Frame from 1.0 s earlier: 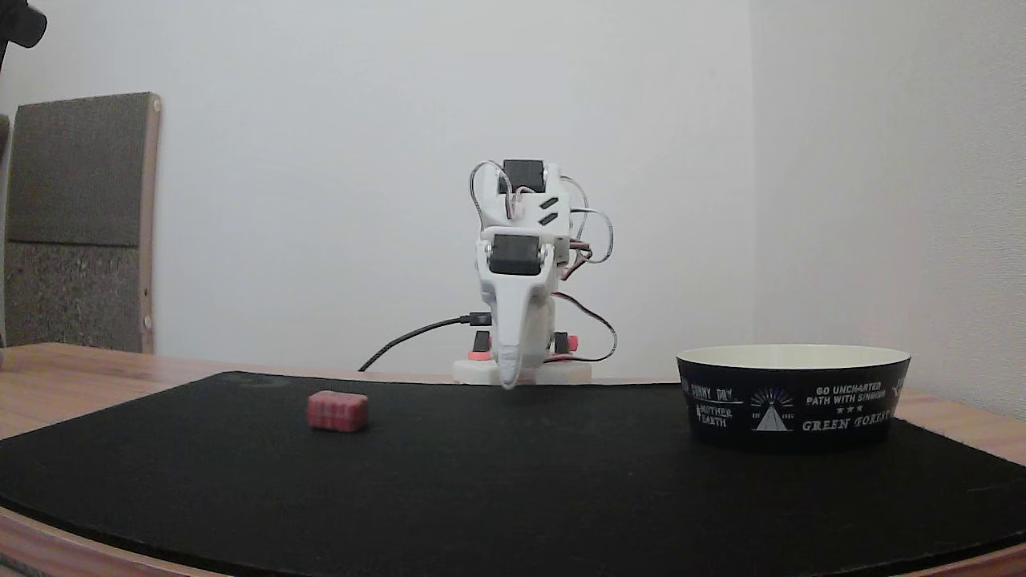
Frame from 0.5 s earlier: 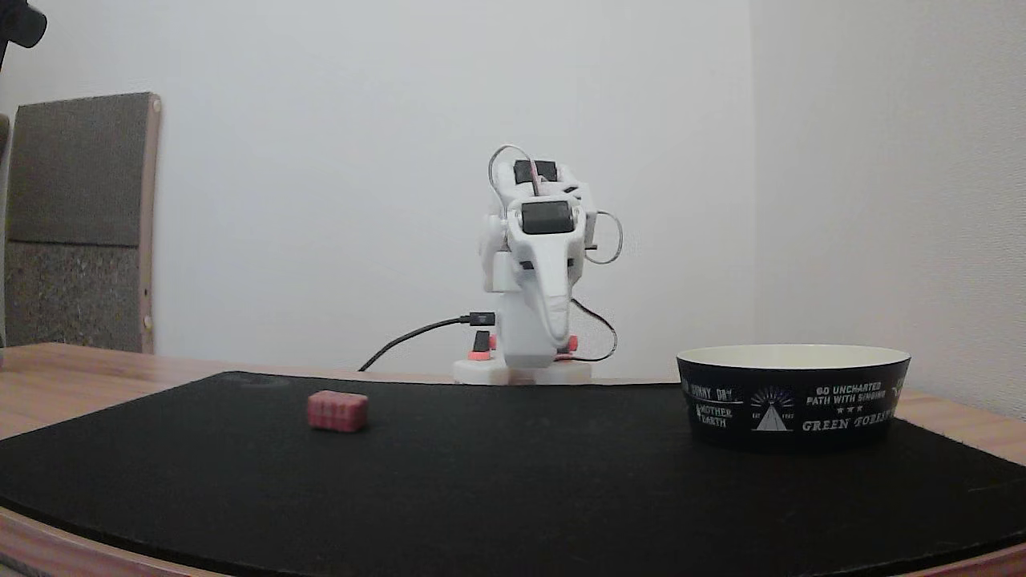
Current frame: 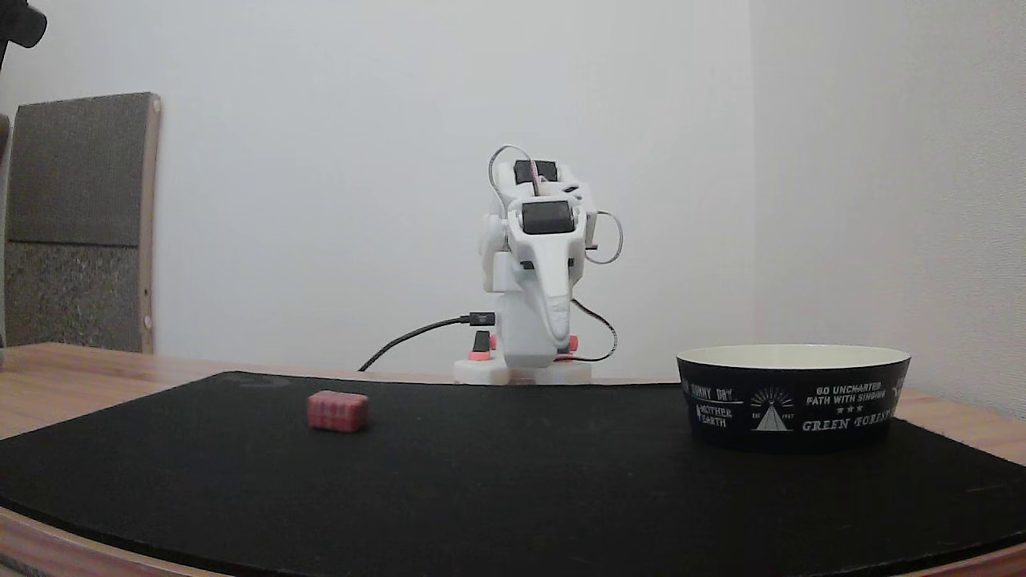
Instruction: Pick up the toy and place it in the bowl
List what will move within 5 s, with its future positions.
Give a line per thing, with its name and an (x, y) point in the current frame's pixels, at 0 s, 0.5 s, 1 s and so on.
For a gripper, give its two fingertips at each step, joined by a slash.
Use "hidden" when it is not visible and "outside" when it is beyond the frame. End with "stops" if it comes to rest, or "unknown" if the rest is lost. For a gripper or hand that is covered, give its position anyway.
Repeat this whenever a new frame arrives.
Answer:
small pink toy block: (338, 412) (338, 412) (338, 412) (338, 412) (338, 412) (338, 412) (338, 412) (338, 409) (365, 367) hidden hidden
white robot gripper: (561, 337)/(561, 345) (564, 300)/(561, 345) (550, 245)/(550, 329) (436, 266)/(466, 305) (318, 318)/(335, 341) (333, 394)/(344, 401) (340, 415)/(351, 416) (330, 418)/(342, 413) (346, 379)/(360, 372) (448, 328)/(449, 343) (601, 277)/(579, 326)

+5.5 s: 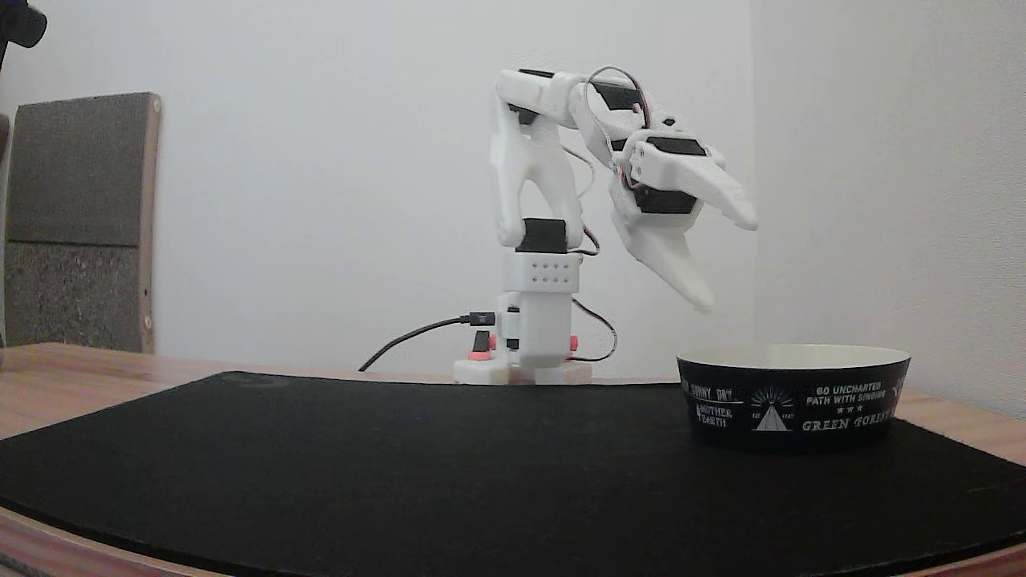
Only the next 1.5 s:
white robot gripper: (753, 226)/(710, 309) (535, 280)/(536, 315) (548, 328)/(548, 344) (548, 330)/(548, 345)

